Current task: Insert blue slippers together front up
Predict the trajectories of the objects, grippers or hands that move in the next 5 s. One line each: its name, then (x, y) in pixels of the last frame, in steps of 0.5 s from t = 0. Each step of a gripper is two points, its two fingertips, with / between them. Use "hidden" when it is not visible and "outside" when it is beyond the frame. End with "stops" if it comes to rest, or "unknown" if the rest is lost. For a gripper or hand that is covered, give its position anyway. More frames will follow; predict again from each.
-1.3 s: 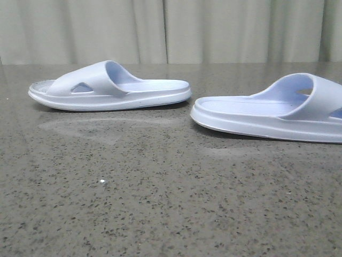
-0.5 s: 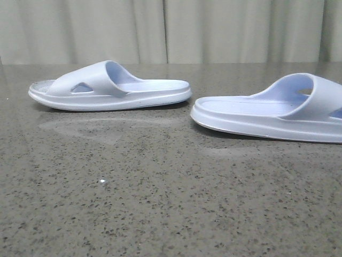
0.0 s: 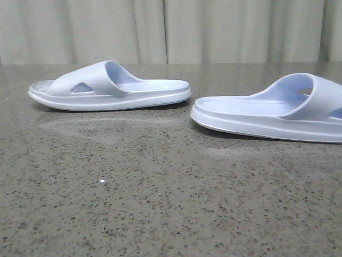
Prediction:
robot's left gripper: outside outside outside outside outside outside outside outside outside (15, 77)/(32, 63) (36, 94)/(51, 81)

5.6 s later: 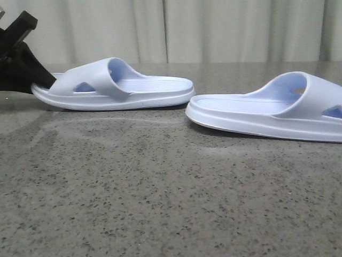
light blue slipper: (113, 88) (109, 68) (105, 47) (102, 31) (102, 31) (103, 31) (114, 52) (120, 65) (124, 68) (132, 72) (141, 77)
light blue slipper: (281, 112) (268, 74) (254, 36) (242, 7) (235, 14) (228, 21) (207, 40) (180, 54) (174, 63) (184, 67) (194, 71)
robot's left gripper: (61, 95)/(64, 93) (31, 67)/(33, 65) (26, 50)/(27, 48) (41, 23)/(41, 20) (41, 21)/(42, 18) (42, 24)/(43, 21) (60, 33)/(61, 31) (80, 43)/(81, 41) (81, 40)/(81, 38) (76, 46)/(76, 44) (91, 54)/(92, 52)
robot's right gripper: outside outside outside outside (328, 0)/(329, 4) (305, 23)/(306, 27) (274, 45)/(275, 48) (237, 53)/(239, 55) (225, 65)/(229, 71) (265, 42)/(270, 56) (295, 23)/(299, 37)

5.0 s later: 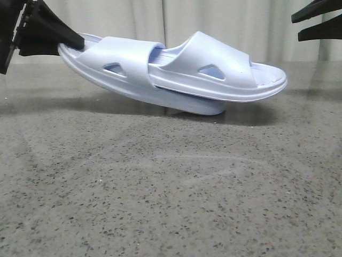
light blue slipper: (141, 77) (139, 87) (138, 93) stops
light blue slipper: (194, 71) (188, 69) stops
robot's left gripper: (91, 54)/(92, 52) (73, 73)/(88, 56) (12, 7)/outside outside outside outside outside outside outside outside outside
robot's right gripper: (295, 23)/(299, 37) (295, 25)/(300, 39) (316, 7)/(321, 20) outside outside outside outside outside stops

